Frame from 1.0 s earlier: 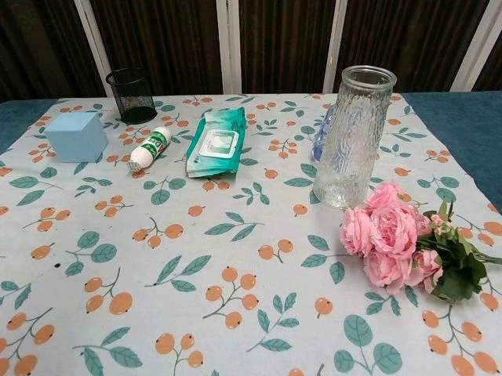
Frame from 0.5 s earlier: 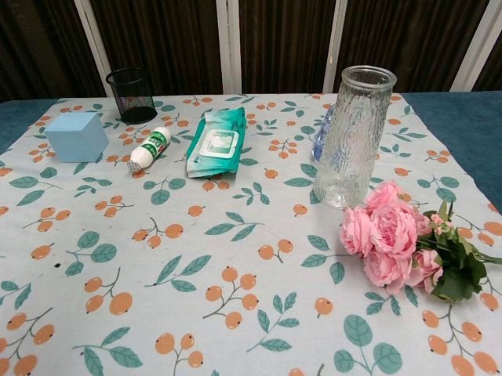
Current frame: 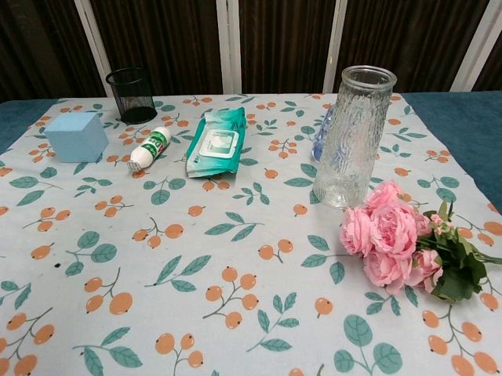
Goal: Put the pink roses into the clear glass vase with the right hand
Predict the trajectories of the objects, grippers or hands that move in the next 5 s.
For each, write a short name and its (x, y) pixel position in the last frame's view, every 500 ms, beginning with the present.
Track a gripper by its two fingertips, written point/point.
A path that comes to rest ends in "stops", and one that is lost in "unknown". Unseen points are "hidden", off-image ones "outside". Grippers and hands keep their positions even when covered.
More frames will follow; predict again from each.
pink rose bouquet: (416, 244) (416, 244) (416, 244) (415, 246) (410, 243) (451, 69) hidden hidden (420, 27) (384, 27) (374, 27)
robot gripper with orange fingertips: outside (497, 251)/(449, 144) (437, 280)/(395, 186) (408, 275)/(387, 203) (400, 258)/(380, 200) (449, 78)/(464, 36) outside outside outside outside outside

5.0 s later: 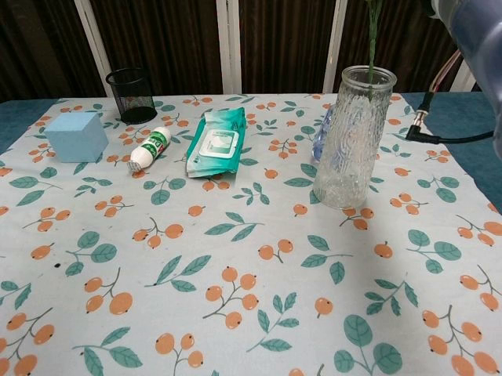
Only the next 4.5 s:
pink rose bouquet: (374, 27) (392, 27) (400, 29) (385, 40) (373, 42) (379, 46) (384, 47) (392, 45) (396, 47) (396, 47)
robot gripper with orange fingertips: outside outside outside (378, 0)/(392, 4) (367, 2)/(382, 4) (367, 7)/(386, 7) (370, 21)/(393, 10) (386, 45)/(416, 16) (459, 106)/(479, 42) outside

